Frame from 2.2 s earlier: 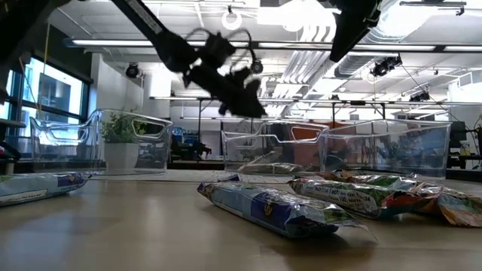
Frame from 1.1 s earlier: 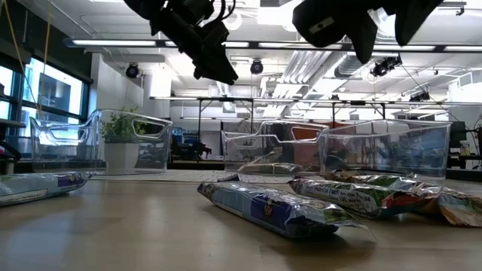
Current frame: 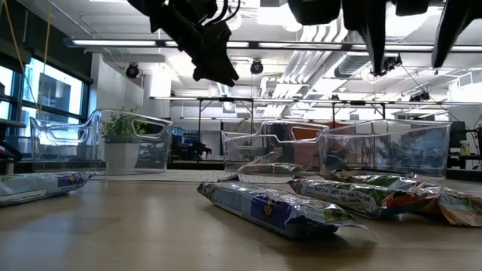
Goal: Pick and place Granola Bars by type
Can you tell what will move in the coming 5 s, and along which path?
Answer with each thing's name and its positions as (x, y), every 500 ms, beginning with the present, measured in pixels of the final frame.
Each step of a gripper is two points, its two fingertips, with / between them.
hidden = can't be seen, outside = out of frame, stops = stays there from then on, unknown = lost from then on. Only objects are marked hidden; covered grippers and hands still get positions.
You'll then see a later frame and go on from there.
orange granola bar: (422, 196) (422, 196) (422, 196) (422, 196) (422, 196) (416, 193) (356, 145) (282, 94) (272, 113) (265, 148) (265, 161)
blue and red granola bar: (355, 197) (355, 197) (355, 197) (355, 197) (355, 197) (351, 197) (325, 194) (297, 190) stops
robot's left gripper: (233, 85)/(237, 79) (232, 86)/(236, 80) (232, 86)/(236, 80) (232, 86)/(236, 80) (230, 88)/(234, 82) (228, 90)/(231, 84) (228, 89)/(232, 84) (228, 89)/(232, 84) (222, 94)/(226, 88) (218, 95)/(220, 88) (164, 88)/(164, 75)
robot's right gripper: (436, 58)/(387, 61) (470, 101)/(413, 104) (447, 108)/(393, 109) outside/(432, 115) (443, 176)/(400, 172) (444, 202)/(417, 198) (335, 163)/(334, 163) (279, 76)/(279, 76) (269, 120)/(269, 120) (271, 127)/(272, 125) (253, 75)/(254, 74)

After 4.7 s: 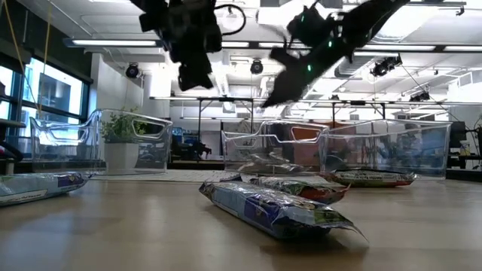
blue and purple granola bar: (38, 187) (38, 187) (37, 187) (36, 186) (35, 185) (80, 132) (129, 76) (127, 103) (122, 137) (117, 166) (117, 166)
robot's left gripper: (211, 86)/(210, 74) (138, 91)/(147, 80) (20, 147)/(44, 141) (15, 194)/(45, 191) (32, 184)/(36, 183) (90, 90)/(90, 90) (148, 66)/(148, 66) (125, 141)/(125, 141) (132, 140)/(137, 143) (195, 68)/(201, 63) (235, 46)/(233, 38)
robot's right gripper: (259, 108)/(261, 106) (252, 72)/(253, 71) (253, 75)/(254, 74) (253, 76)/(254, 76) (254, 78)/(255, 77) (256, 70)/(253, 72) (281, 65)/(271, 69) (312, 97)/(299, 101) (320, 112)/(306, 115) stops

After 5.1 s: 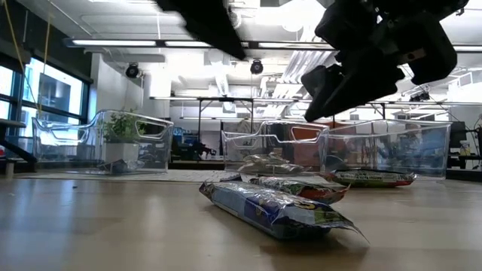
blue and purple granola bar: (273, 209) (273, 209) (255, 204) (231, 190) (202, 124) (157, 74) (114, 131) (108, 148) (101, 165) stops
robot's left gripper: (248, 60)/(245, 51) (281, 121)/(259, 107) (263, 203)/(225, 209) (251, 204)/(230, 208) (198, 109)/(196, 110) (151, 67)/(152, 67) (109, 136)/(111, 137) (109, 138)/(118, 142) (141, 109)/(152, 113) (149, 98)/(160, 101) (149, 100)/(160, 102)
robot's right gripper: (321, 114)/(308, 117) (342, 125)/(328, 131) (341, 123)/(327, 129) (339, 122)/(326, 128) (339, 121)/(325, 127) (338, 121)/(325, 127) (337, 120)/(323, 126) (339, 121)/(325, 127) (352, 97)/(342, 104) outside/(476, 101) outside

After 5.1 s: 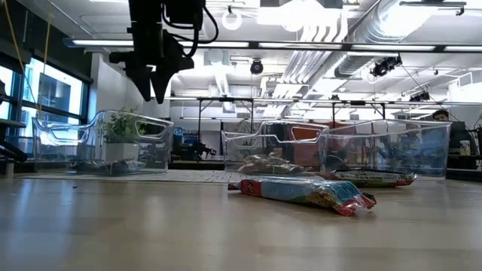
foil-wrapped granola bar: hidden hidden hidden hidden (226, 45) (183, 80) (129, 123) (127, 142) (119, 159) stops
robot's left gripper: (149, 100)/(160, 103) (154, 97)/(164, 99) (156, 93)/(165, 96) (162, 89)/(168, 93) (156, 72)/(162, 76) (144, 48)/(151, 50) (133, 40)/(141, 40) (133, 40)/(141, 41) (132, 47)/(139, 46) (179, 51)/(170, 36) (243, 89)/(232, 81)
robot's right gripper: outside outside outside outside (230, 62)/(230, 63) (159, 57)/(159, 57) (131, 113)/(132, 113) (127, 116)/(136, 114) (164, 39)/(173, 35) outside outside

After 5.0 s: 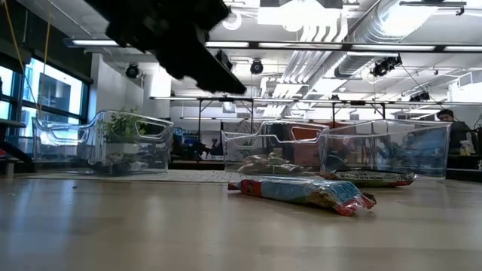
blue and red granola bar: (303, 193) (303, 193) (301, 191) (320, 153) (335, 129) (338, 127) (341, 126) (345, 143) (348, 165) (348, 165) hidden
robot's left gripper: (243, 89)/(232, 81) (275, 144)/(258, 142) (277, 185)/(264, 185) (305, 149)/(305, 149) (336, 63)/(336, 63) (341, 71)/(341, 71) (339, 96)/(339, 96) (338, 93)/(343, 93) (297, 6)/(299, 3) outside outside
robot's right gripper: outside (383, 46)/(376, 50) (399, 76)/(390, 76) (438, 68)/(426, 69) outside outside outside (459, 68)/(443, 77) (377, 141)/(376, 134) (345, 160)/(339, 156) (356, 180)/(346, 178)

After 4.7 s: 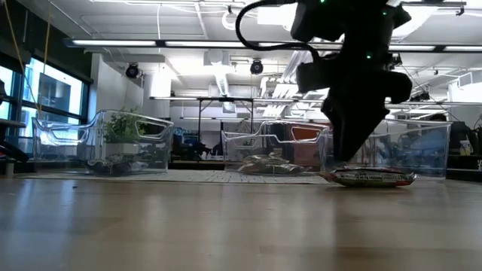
blue and red granola bar: (348, 165) hidden hidden (359, 171) stops
green and red granola bar: (369, 178) (369, 178) (370, 162) (367, 104) (375, 127) (377, 145) (371, 166) stops
robot's right gripper: (344, 162)/(337, 160) (352, 190)/(342, 185) (355, 185)/(352, 185) (348, 93)/(347, 92) (358, 116)/(359, 115) (364, 149)/(365, 149) (363, 142)/(364, 142) (382, 63)/(382, 72) outside outside outside

